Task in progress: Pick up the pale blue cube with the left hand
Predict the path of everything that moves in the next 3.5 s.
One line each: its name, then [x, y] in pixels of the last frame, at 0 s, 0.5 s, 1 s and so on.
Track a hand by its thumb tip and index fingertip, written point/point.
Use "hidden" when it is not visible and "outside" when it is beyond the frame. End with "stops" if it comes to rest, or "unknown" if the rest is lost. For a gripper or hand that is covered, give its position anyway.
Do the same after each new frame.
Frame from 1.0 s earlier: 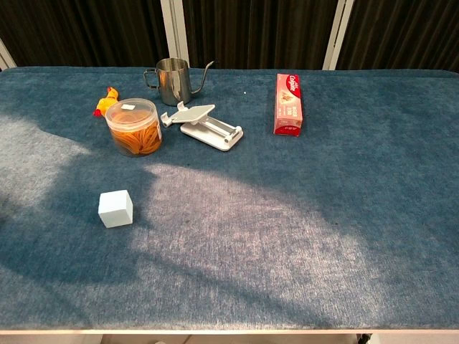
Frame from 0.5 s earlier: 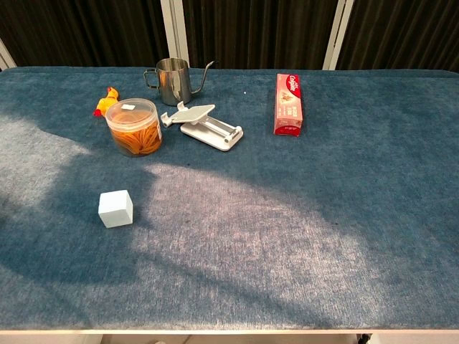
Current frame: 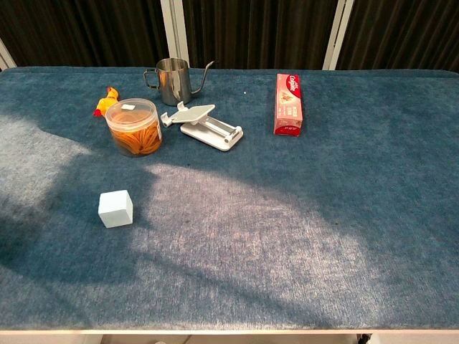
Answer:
pale blue cube: [115, 209] [115, 209] [115, 209] [115, 209] [115, 209] [114, 207] [108, 180] [99, 121]
left five-fingered robot hand: outside [54, 217]/[90, 150] [94, 220]/[127, 158] [96, 224]/[126, 166] [111, 222]/[135, 172] [115, 216]/[131, 181] [106, 186]/[118, 160] [93, 127]/[111, 96]

